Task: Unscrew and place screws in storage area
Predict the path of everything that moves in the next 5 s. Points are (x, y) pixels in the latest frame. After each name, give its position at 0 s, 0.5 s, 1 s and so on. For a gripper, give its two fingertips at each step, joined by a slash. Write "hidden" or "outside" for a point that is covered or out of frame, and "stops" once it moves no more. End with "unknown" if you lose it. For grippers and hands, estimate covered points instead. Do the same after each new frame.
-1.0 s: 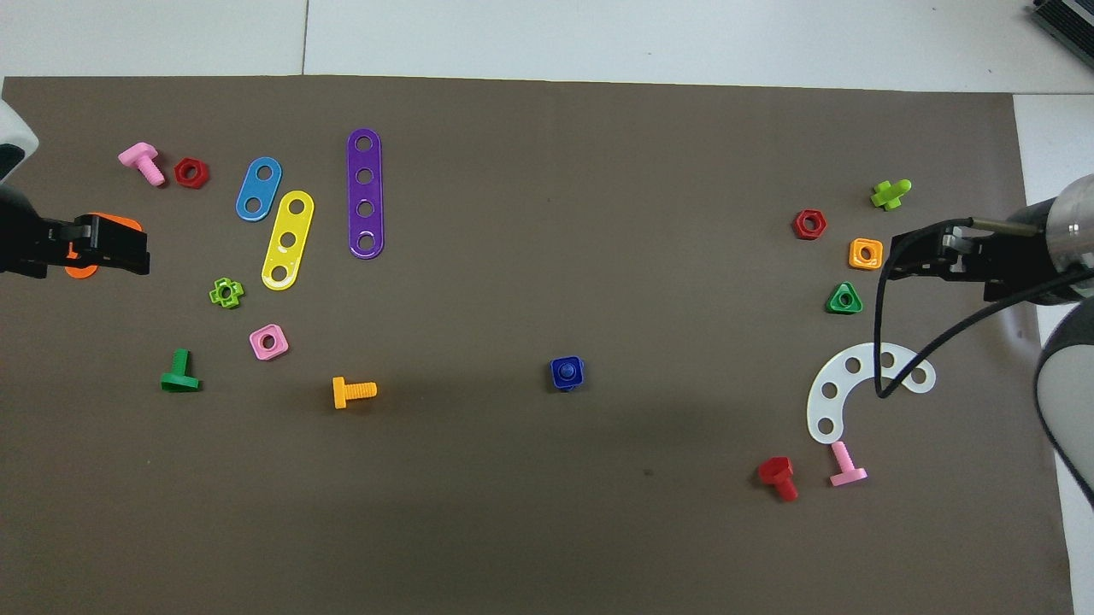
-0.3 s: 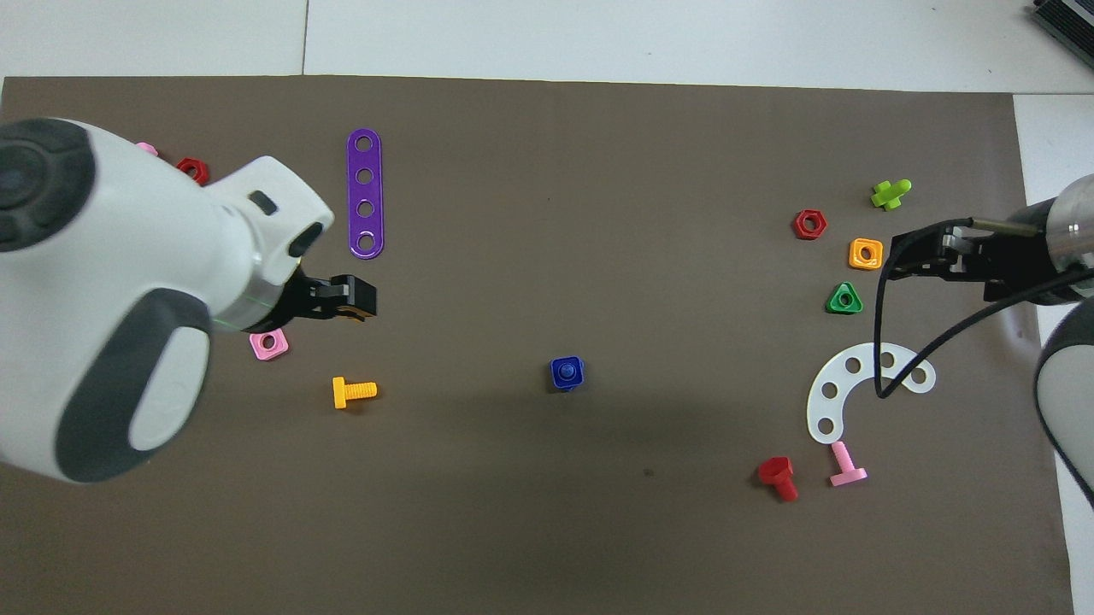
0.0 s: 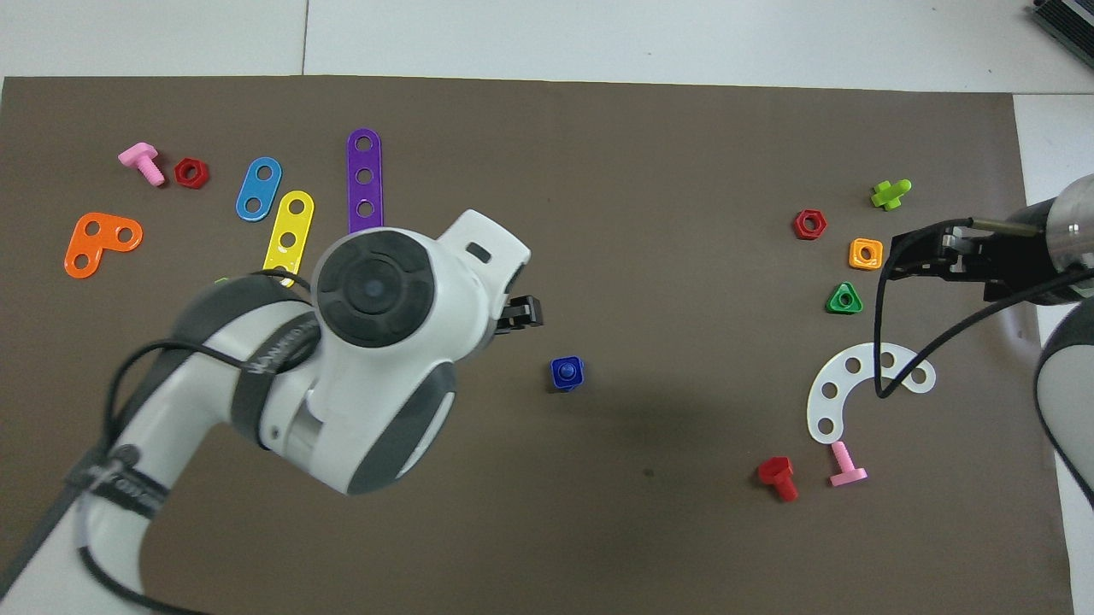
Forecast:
blue square nut: (568, 371) (568, 371) hidden hidden hidden (515, 312) (388, 297) (361, 315) stops
robot's left gripper: (507, 317)/(435, 329) (583, 339)/(528, 347) (589, 353)/(544, 358) (583, 360)/(540, 362) (575, 353)/(545, 354) (531, 300)/(499, 305) (403, 288)/(373, 284) (373, 307)/(329, 296) (279, 280)/(218, 272) (127, 294)/(55, 285) (60, 303)/outside
robot's right gripper: (987, 288)/(895, 269) (987, 288)/(895, 269) (987, 288)/(895, 269) (987, 288)/(895, 269) (987, 288)/(895, 269) (987, 290)/(895, 270) (962, 285)/(871, 269) (765, 292)/(686, 274) (631, 314)/(565, 301) (600, 341)/(548, 335) (578, 360)/(537, 358)

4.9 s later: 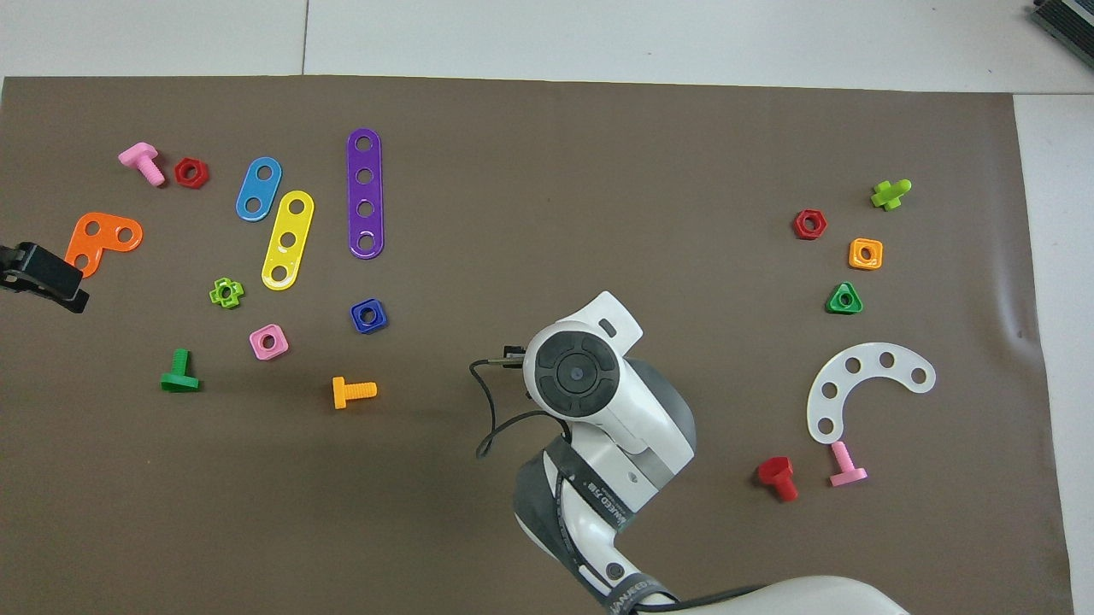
blue triangle-head screw: hidden hidden hidden (675, 301) (751, 286) (794, 284) (793, 294) (790, 299) stops
robot's left gripper: (66, 301)/outside (44, 304)/outside (16, 339)/outside (25, 296)/outside (25, 277)/outside (43, 236)/outside (53, 268)/outside (50, 271)/outside (49, 280)/outside (56, 284)/outside (58, 284)/outside
robot's right gripper: (581, 356)/(537, 353) (571, 360)/(548, 359) (571, 354)/(559, 353) (669, 295)/(656, 293) (779, 267)/(765, 265) (811, 277)/(799, 276) (804, 288)/(792, 288) (822, 283)/(779, 282) (885, 254)/(816, 250) (982, 235)/(898, 227) (1041, 259)/(944, 251)

